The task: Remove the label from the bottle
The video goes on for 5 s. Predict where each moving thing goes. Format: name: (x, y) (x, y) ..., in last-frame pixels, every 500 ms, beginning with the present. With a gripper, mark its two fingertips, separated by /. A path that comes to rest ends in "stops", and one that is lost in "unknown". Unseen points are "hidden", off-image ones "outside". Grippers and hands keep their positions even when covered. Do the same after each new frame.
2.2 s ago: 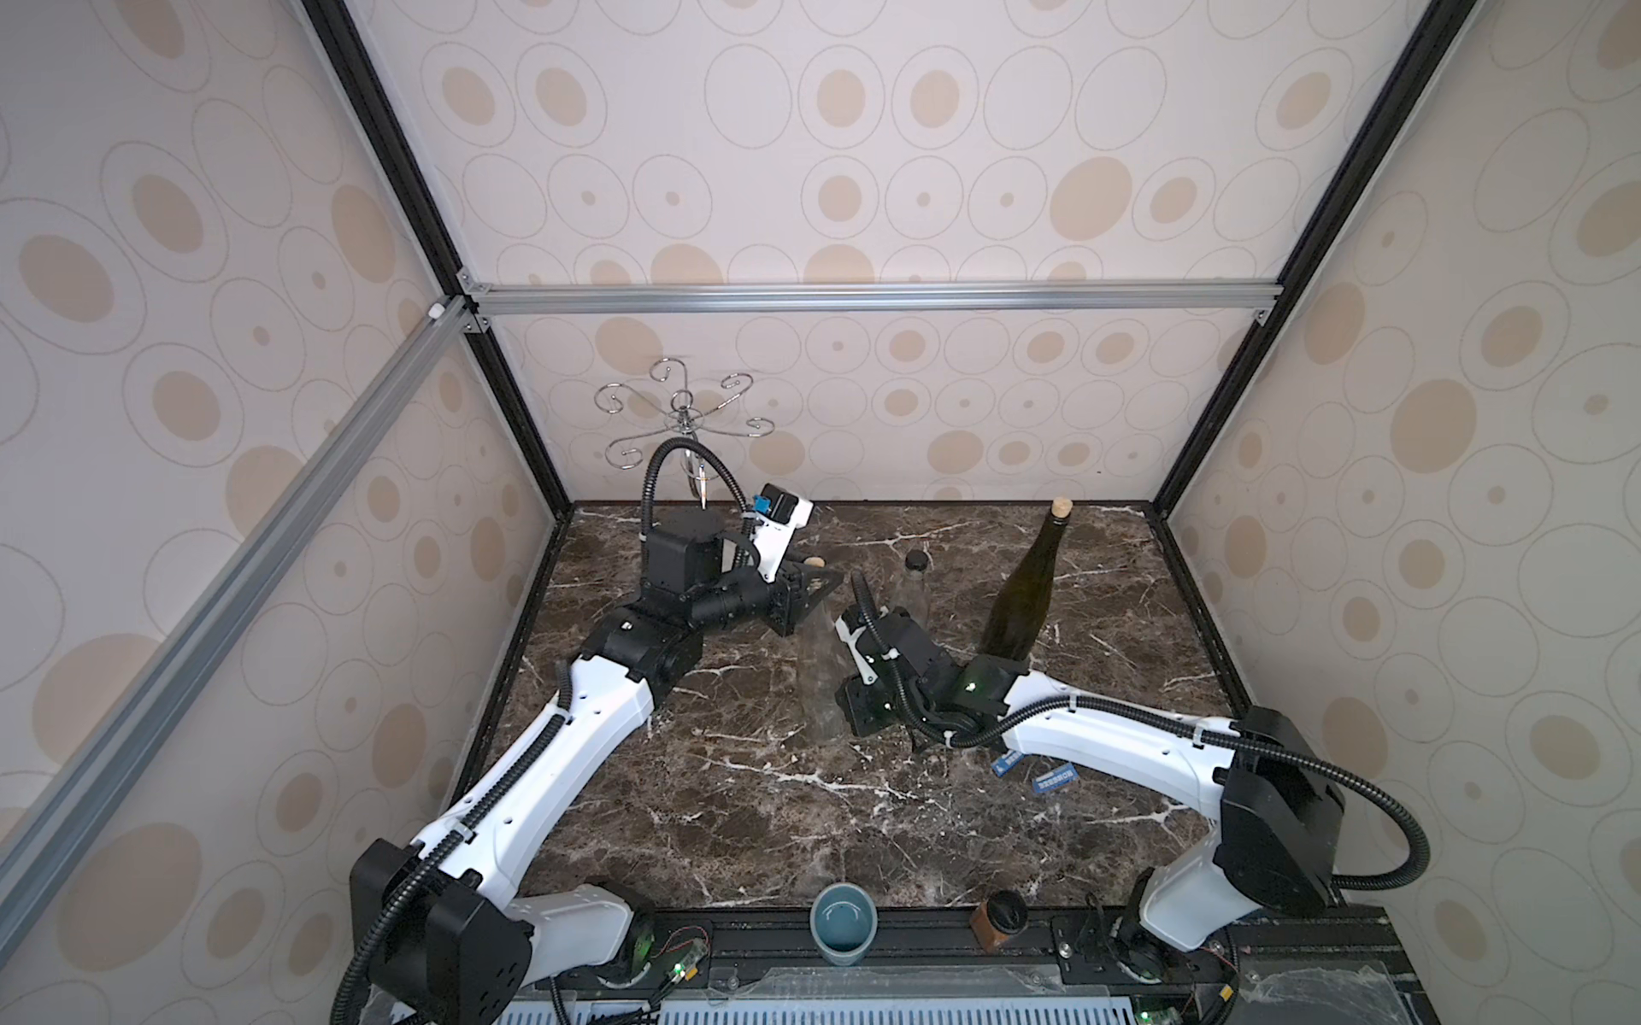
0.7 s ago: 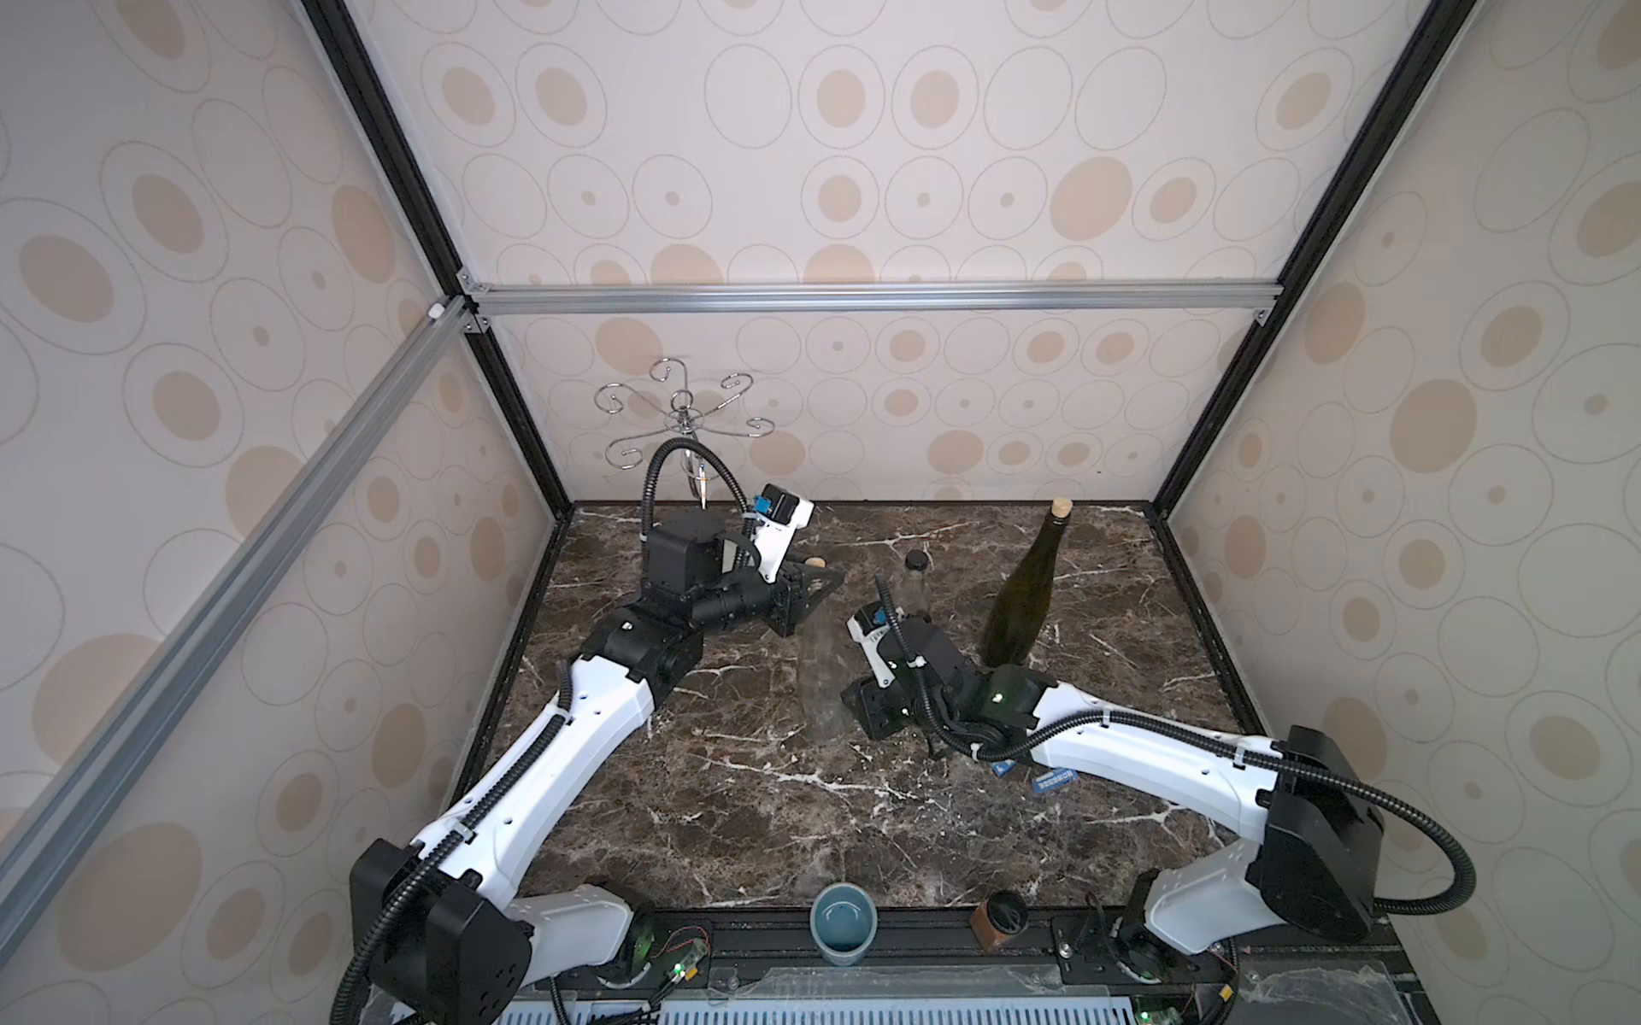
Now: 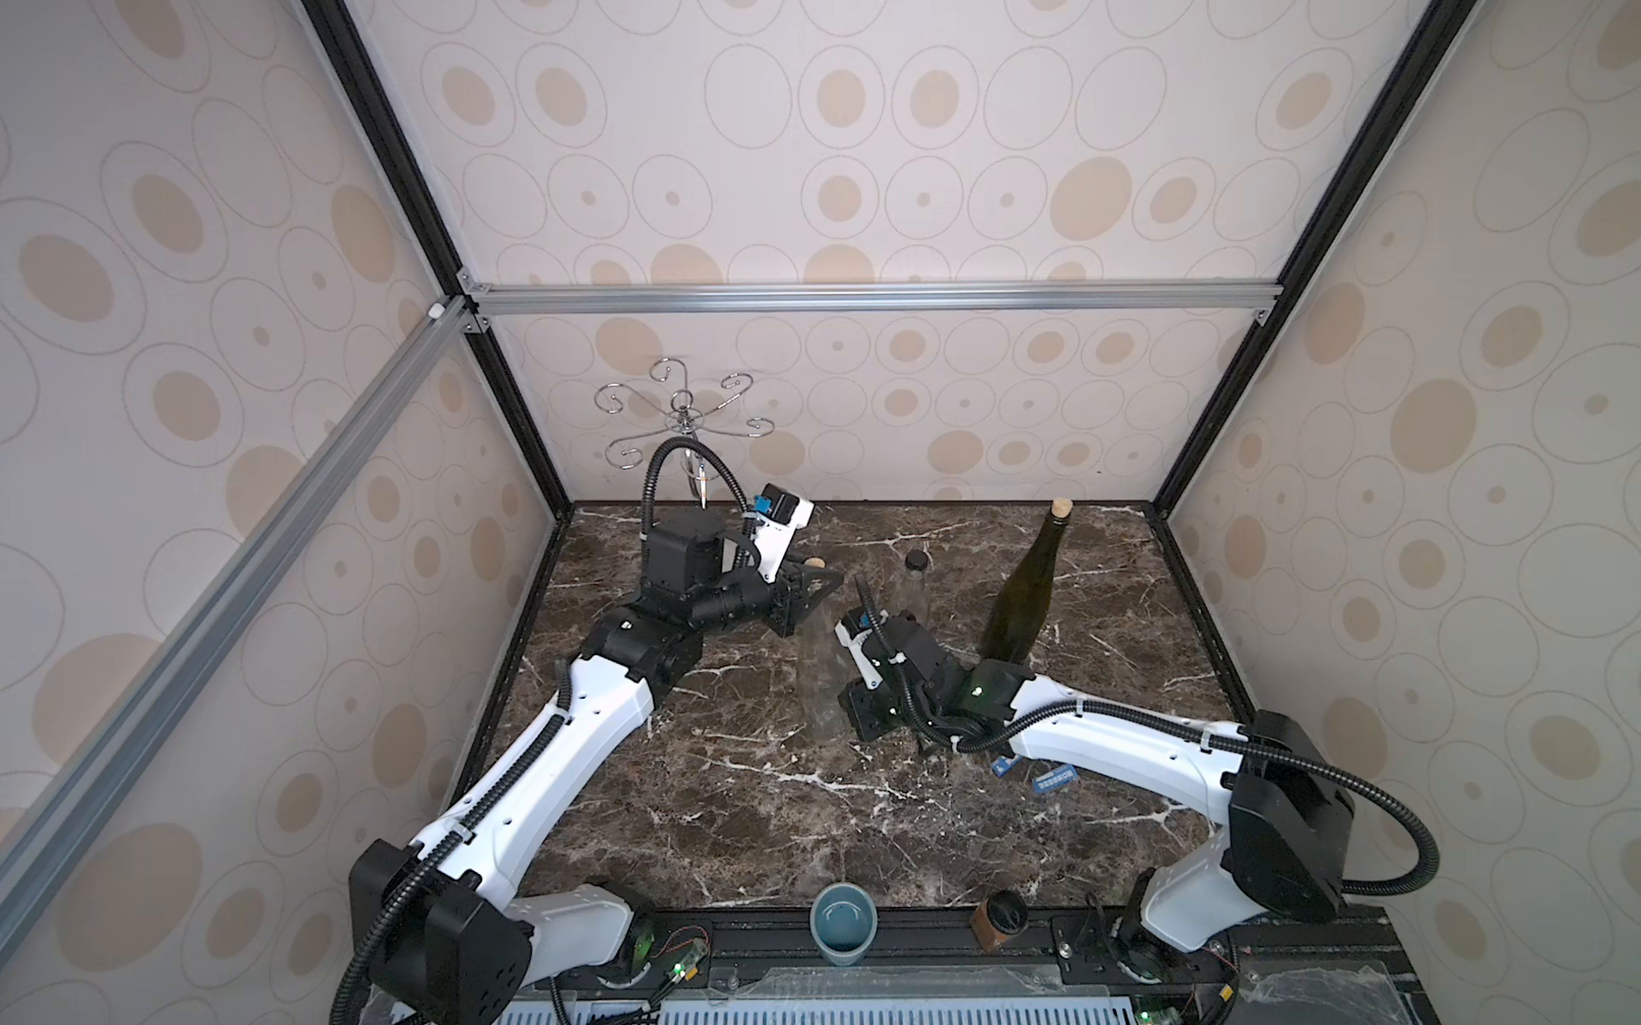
robot's left gripper: (826, 568)/(841, 578) (826, 568)/(841, 579) (827, 569)/(841, 580) (828, 572)/(842, 583) (830, 576)/(844, 588) (838, 583)/(851, 596) (842, 585)/(856, 599) (844, 585)/(857, 599) (848, 587)/(861, 601) stops
robot's right gripper: (836, 694)/(846, 689) (843, 688)/(843, 688) (850, 687)/(850, 687) (851, 688)/(851, 688) (855, 688)/(855, 688) (862, 688)/(862, 688) (869, 689)/(869, 689) (872, 688)/(872, 688) stops

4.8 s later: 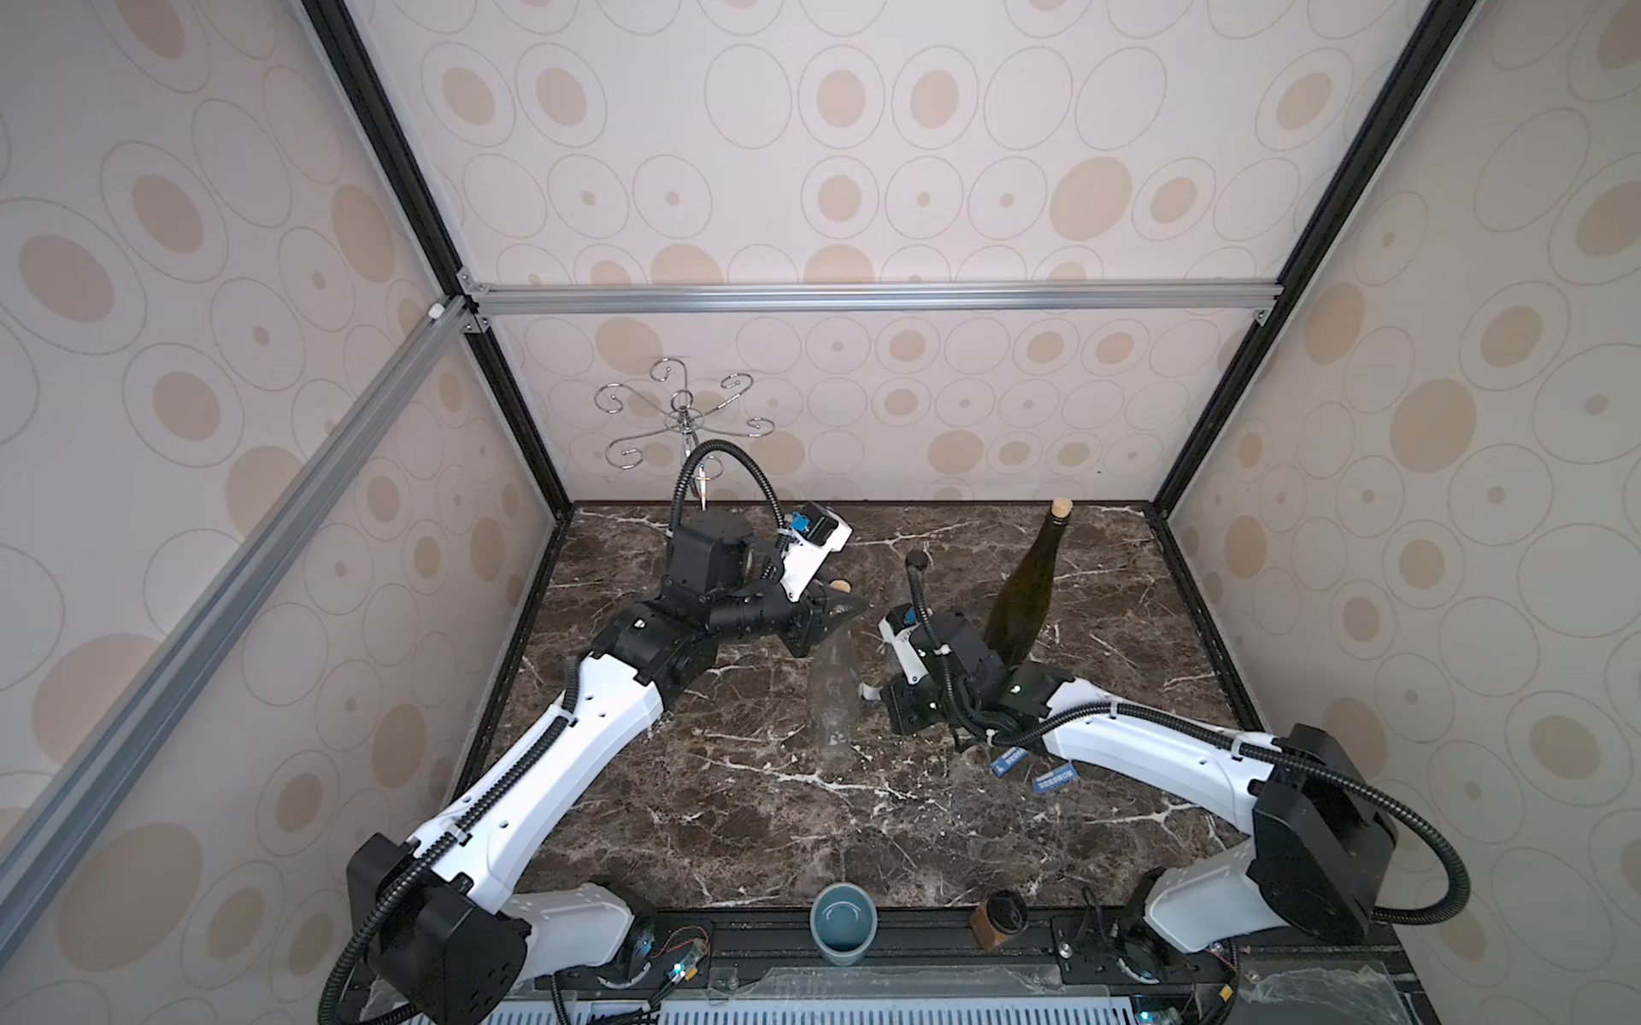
clear corked bottle: (836, 674) (839, 675) (842, 676) (846, 676) (845, 676) (844, 676) (844, 676) (845, 671) (838, 660) (823, 640) (812, 626)
small blue label: (872, 692) (876, 690) (880, 689) (885, 689) (886, 686) (891, 684) (904, 686) (923, 690) (937, 695) stops
robot's left gripper: (855, 592)/(867, 606) (858, 594)/(871, 609) (862, 596)/(875, 611) (866, 598)/(879, 614) (866, 599)/(879, 614) (866, 599)/(879, 614) (865, 598)/(878, 613) (860, 589)/(875, 603) (849, 565)/(866, 577) (824, 537)/(841, 547) (808, 516)/(850, 538)
robot's right gripper: (880, 689)/(880, 689) (885, 688)/(885, 688) (889, 684)/(889, 684) (894, 689)/(894, 689) (898, 689)/(898, 689) (902, 691)/(902, 691) (907, 692)/(907, 692) (929, 696)/(929, 696) (942, 706)/(942, 706) stops

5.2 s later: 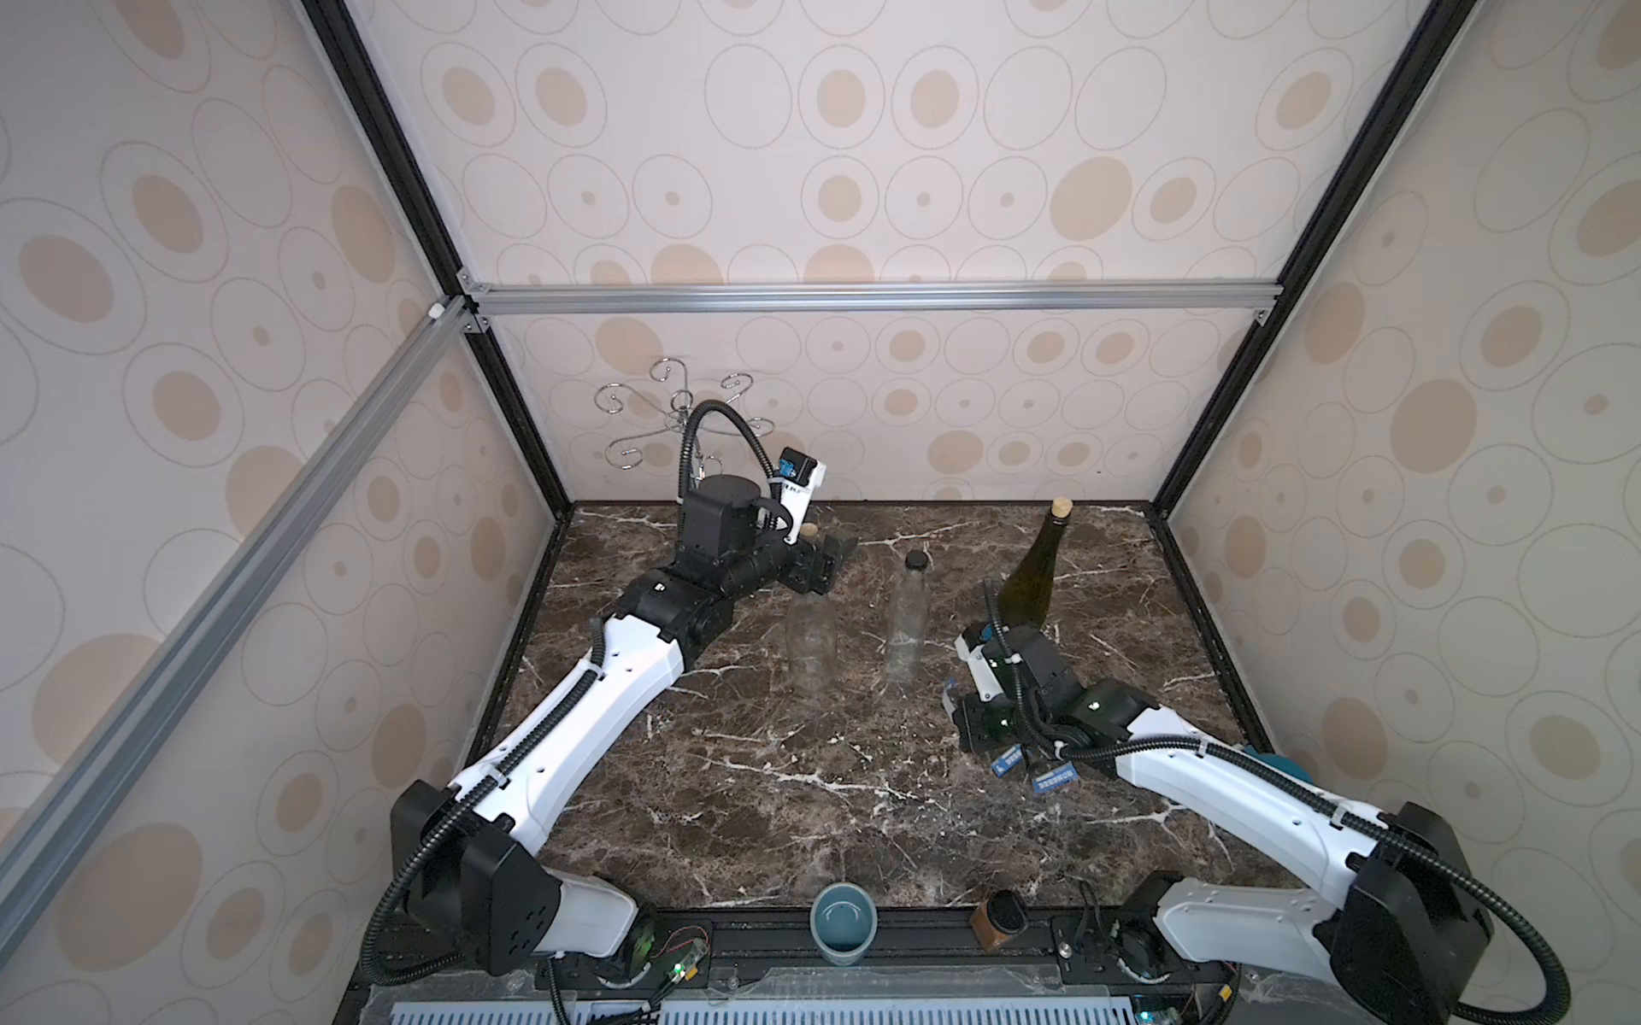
robot's left gripper: (800, 511)/(854, 540) (741, 490)/(816, 515) (710, 574)/(783, 587) (715, 578)/(787, 590) (723, 578)/(794, 591) stops
robot's right gripper: (953, 714)/(953, 714) (966, 737)/(966, 737) (974, 767)/(974, 767) (966, 777)/(966, 777) (955, 771)/(955, 771) (949, 767)/(949, 767) (944, 766)/(944, 766) (947, 757)/(947, 757) (954, 757)/(958, 756) (958, 750)/(971, 747) (950, 758)/(953, 757)

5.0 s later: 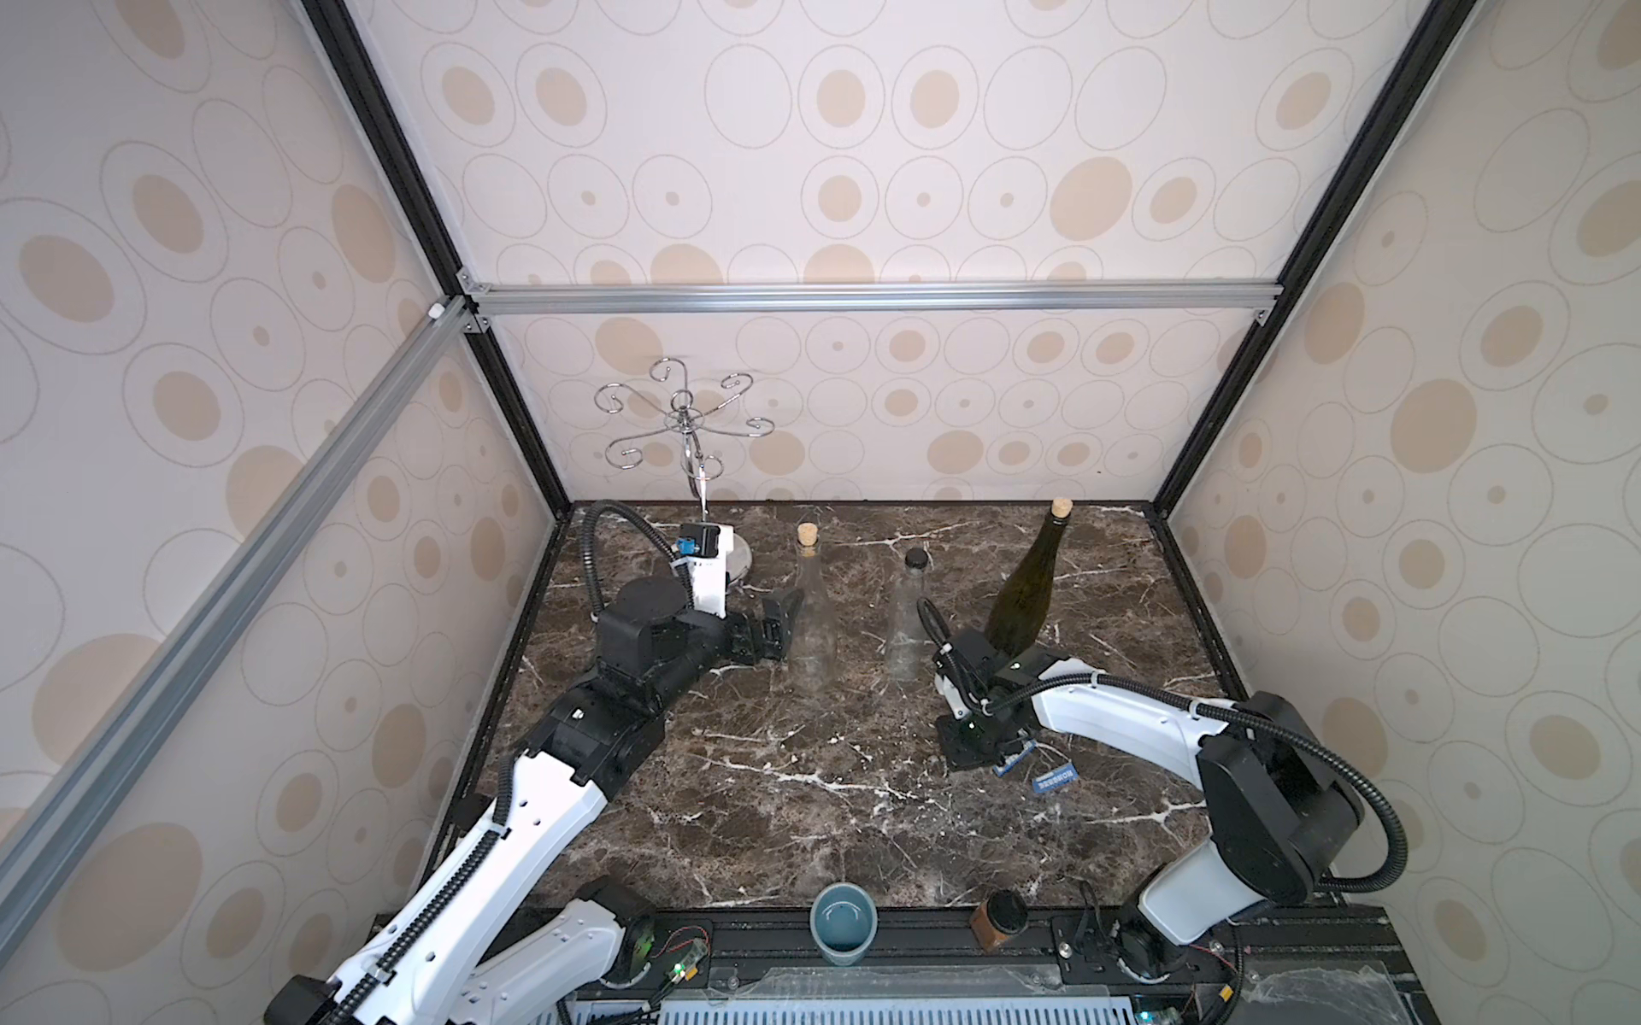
robot's left gripper: (730, 577)/(799, 590) (730, 577)/(799, 590) (730, 577)/(800, 590) (732, 578)/(801, 591) (732, 578)/(801, 591) (730, 575)/(799, 588) (716, 564)/(789, 577) (698, 559)/(772, 568) (649, 554)/(719, 554) (638, 585)/(705, 580) (618, 625)/(690, 627)
robot's right gripper: (950, 758)/(953, 757) (946, 763)/(948, 763) (943, 762)/(947, 762) (948, 760)/(953, 759) (955, 754)/(955, 754) (971, 723)/(972, 723) (1009, 697)/(1022, 696) (1054, 675)/(1101, 678) (1100, 636)/(1171, 654) (1111, 610)/(1184, 623) (1091, 613)/(1159, 619)

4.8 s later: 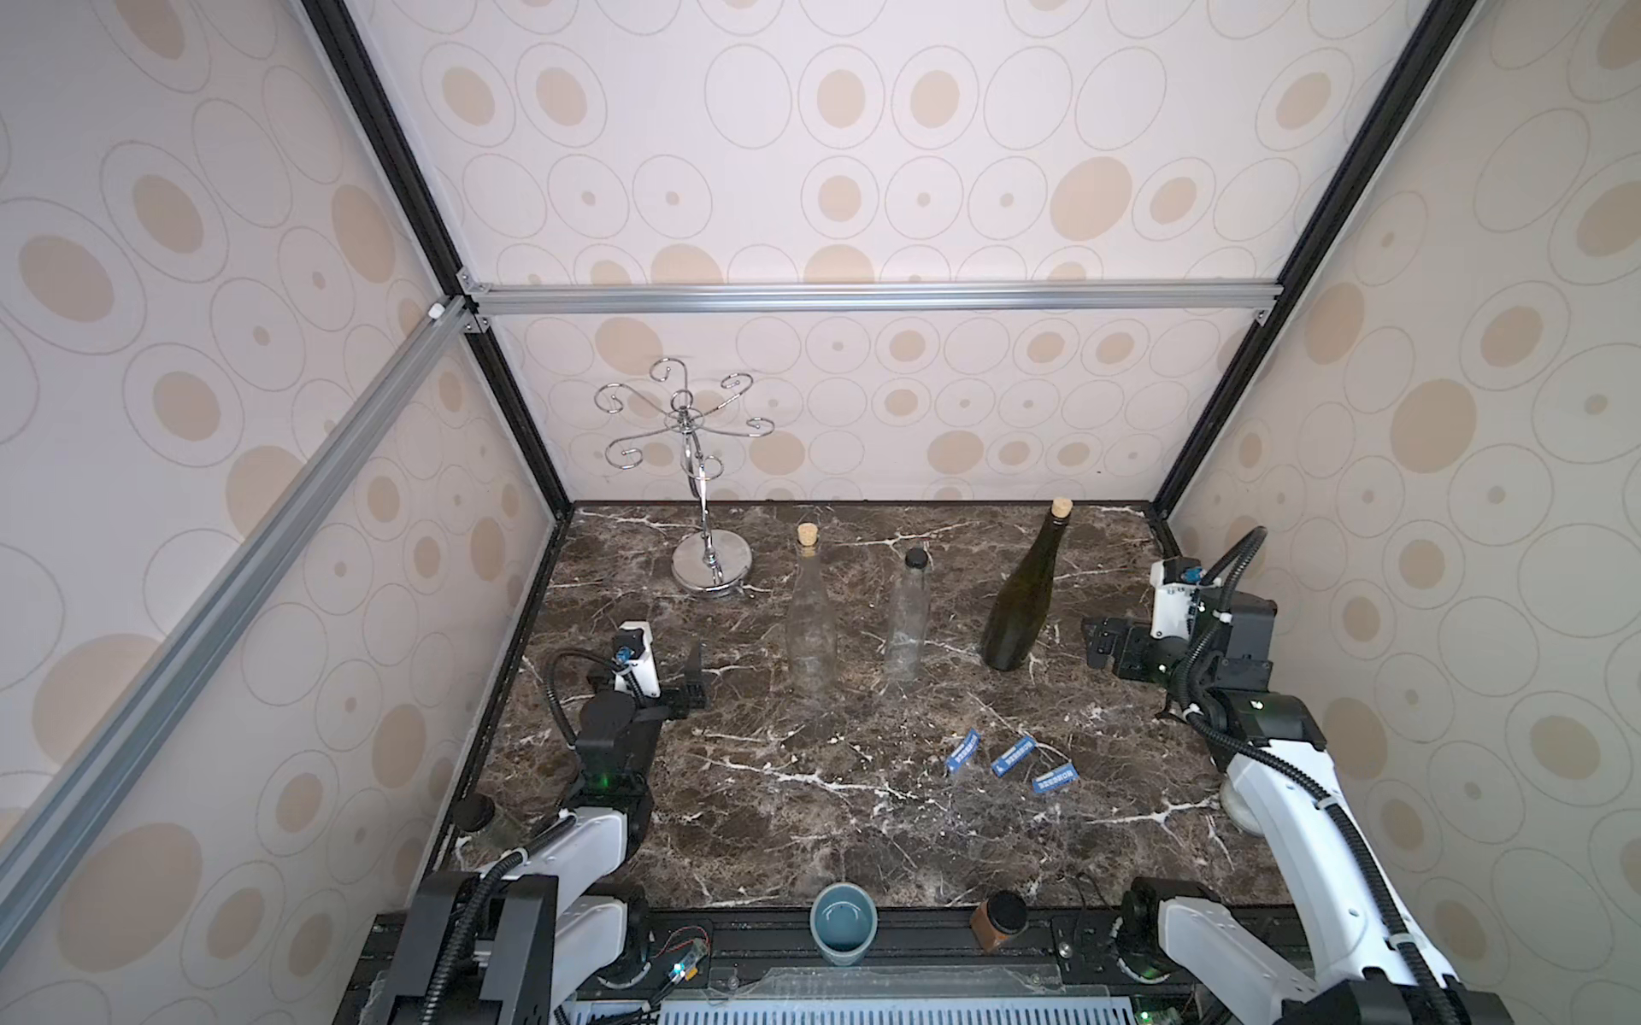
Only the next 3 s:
robot's right gripper: (1093, 621)/(1162, 628) (1083, 630)/(1148, 635) (1056, 633)/(1118, 631) stops

